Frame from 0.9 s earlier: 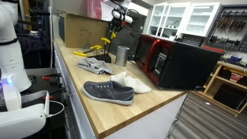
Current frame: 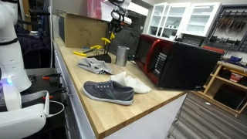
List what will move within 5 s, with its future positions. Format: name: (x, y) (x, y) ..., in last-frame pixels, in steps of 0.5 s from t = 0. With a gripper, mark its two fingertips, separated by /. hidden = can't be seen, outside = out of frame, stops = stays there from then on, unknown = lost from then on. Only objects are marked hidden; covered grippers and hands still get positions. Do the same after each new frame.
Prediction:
gripper: (113, 37)/(110, 36) (113, 38)/(111, 37) (113, 38)/(110, 37) (111, 37)/(109, 37) (110, 38)/(108, 37) (111, 37)/(107, 37) (114, 30)/(104, 28) (118, 20)/(107, 17) (120, 24)/(110, 20) (121, 23)/(112, 18) (115, 26)/(108, 22)

